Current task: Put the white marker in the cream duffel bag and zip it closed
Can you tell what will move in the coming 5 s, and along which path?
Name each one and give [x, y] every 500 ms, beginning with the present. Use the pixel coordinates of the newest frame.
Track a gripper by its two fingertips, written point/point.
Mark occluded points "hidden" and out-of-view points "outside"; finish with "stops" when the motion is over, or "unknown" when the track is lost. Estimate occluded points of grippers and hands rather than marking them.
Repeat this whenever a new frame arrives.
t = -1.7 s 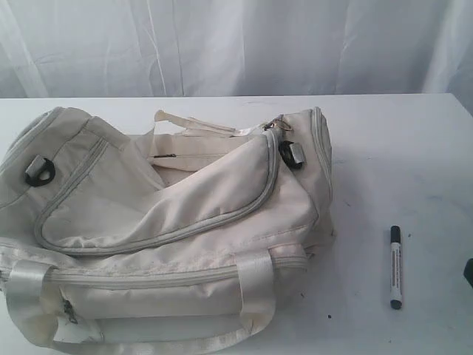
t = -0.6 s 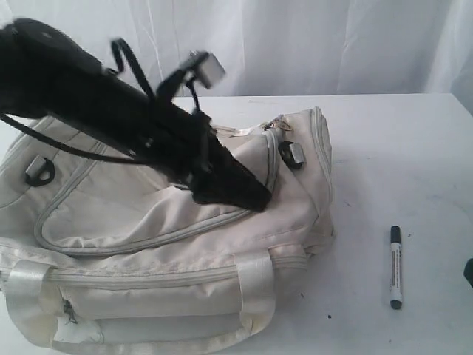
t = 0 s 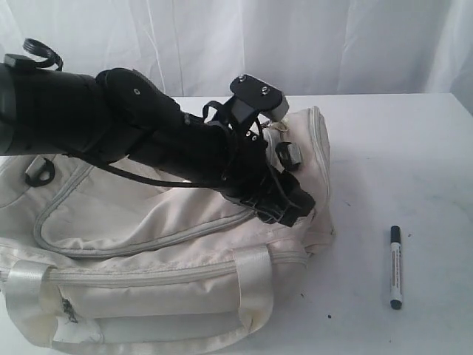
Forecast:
robot's left gripper: [235, 110]/[275, 127] [219, 36]/[259, 57] [196, 68]/[231, 85] [184, 122]/[213, 150] [190, 126]/[223, 150] [190, 116]/[223, 140] [190, 114]/[223, 137] [201, 40]/[232, 73] [260, 55]/[274, 99] [260, 76]/[268, 118] [229, 66]/[238, 98]
robot's right gripper: outside outside [347, 113]/[348, 113] [364, 90]/[365, 90] [318, 75]/[327, 83] [250, 104]/[265, 113] [260, 131]/[281, 137] [313, 102]/[336, 107] [325, 91]/[347, 102] [320, 118]/[342, 131] [314, 122]/[335, 137]

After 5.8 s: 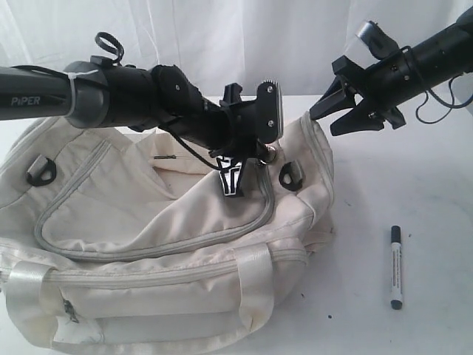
cream duffel bag: [163, 226] [163, 226] [163, 226] [164, 222] [165, 219] [165, 220] [165, 220] [166, 220] [169, 219] stops
robot's left gripper: [233, 86]/[233, 89] [235, 84]/[239, 98] [234, 94]/[244, 122] [230, 93]/[237, 111] [229, 68]/[231, 71] [247, 97]/[248, 100] [248, 118]/[249, 121] [221, 129]/[222, 132] [97, 194]/[99, 198] [34, 179]/[36, 182] [53, 168]/[55, 170]
robot's right gripper: [310, 116]/[330, 131] [310, 115]/[328, 129] [309, 113]/[326, 128] [309, 113]/[326, 128] [309, 113]/[326, 127] [294, 116]/[315, 131] [292, 130]/[300, 135] [296, 123]/[299, 125] [306, 123]/[309, 125] [307, 125]/[310, 127] [310, 134]/[328, 140]

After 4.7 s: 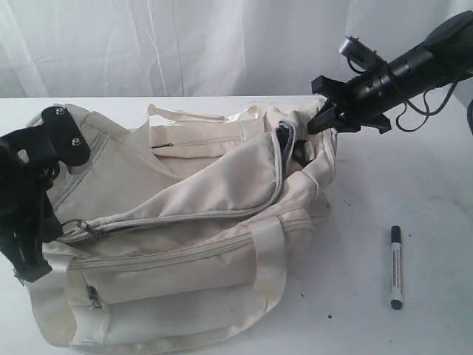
robot's left gripper: [40, 171]/[43, 174] [57, 167]/[60, 169] [65, 169]/[68, 171] [65, 171]/[68, 173] [65, 169]/[68, 170] [65, 166]/[69, 168] [67, 159]/[70, 160] [39, 150]/[42, 151] outside outside outside
robot's right gripper: [309, 130]/[313, 132] [321, 125]/[347, 127] [300, 119]/[327, 110] [253, 197]/[269, 173] [210, 238]/[221, 202] [173, 249]/[185, 211] [189, 204]/[189, 202] [204, 203]/[205, 202] stops

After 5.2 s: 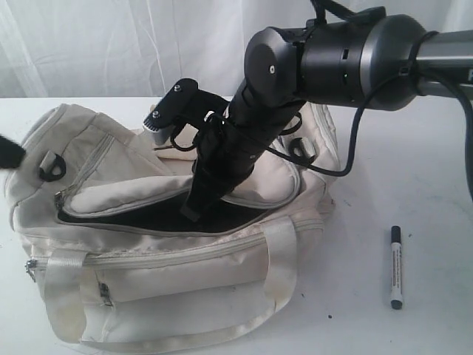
cream duffel bag: [171, 219] [171, 219] [171, 219] [173, 219] [180, 210] [184, 210] stops
robot's left gripper: outside [79, 195]/[89, 240] [89, 192]/[104, 231] [101, 215]/[105, 222] [102, 217]/[106, 225] [103, 218]/[106, 225] [102, 217]/[106, 223] [88, 192]/[103, 212] [92, 135]/[121, 173] [97, 146]/[126, 179] [72, 118]/[109, 147]
robot's right gripper: [201, 195]/[202, 194] [202, 206]/[203, 205] [192, 207]/[193, 206] [185, 169]/[186, 167] [236, 80]/[238, 79] [276, 78]/[277, 77] [275, 96]/[285, 92] [267, 119]/[295, 111] [271, 117]/[304, 109] [270, 87]/[304, 80] [276, 46]/[312, 39]

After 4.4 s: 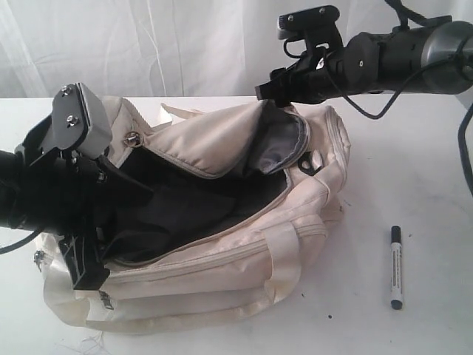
white marker with black cap: [396, 267] [396, 267] [396, 267] [396, 267] [396, 267] [396, 267] [396, 267] [396, 267] [396, 267] [394, 269] [370, 202]
robot's left gripper: [94, 143]/[125, 175] [84, 131]/[118, 161] outside outside outside outside outside outside stops
robot's right gripper: [270, 93]/[304, 86] [272, 53]/[308, 47] [369, 116]/[377, 114] [446, 163]/[446, 163] [466, 70]/[466, 70] [470, 232]/[471, 232] [414, 259]/[444, 261] [391, 262]/[430, 269] [385, 275]/[424, 283] [387, 278]/[398, 279] [363, 206]/[373, 205]

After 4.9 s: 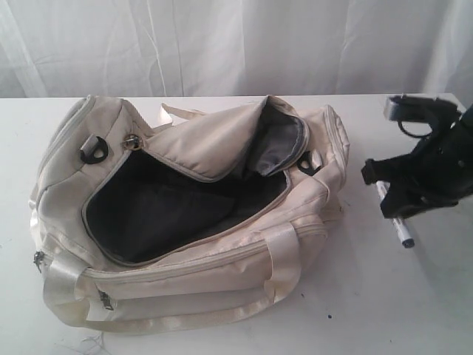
cream duffel bag: [186, 211] [186, 211] [186, 211] [186, 211] [186, 211] [186, 211] [186, 211] [186, 212] [185, 212] [183, 216] [183, 220]
white marker with black cap: [392, 206] [309, 193] [226, 181] [196, 177] [190, 179] [198, 186] [206, 194] [205, 195] [203, 195] hidden hidden
robot's right gripper: [384, 218]/[395, 219] [270, 143]/[278, 141] [221, 183]/[227, 177] [190, 201]/[195, 193] [187, 182]/[196, 172] [180, 141]/[203, 135] [240, 123]/[267, 135] [224, 134]/[228, 135] [127, 141]/[130, 142] [175, 219]/[178, 219] [93, 205]/[124, 214]

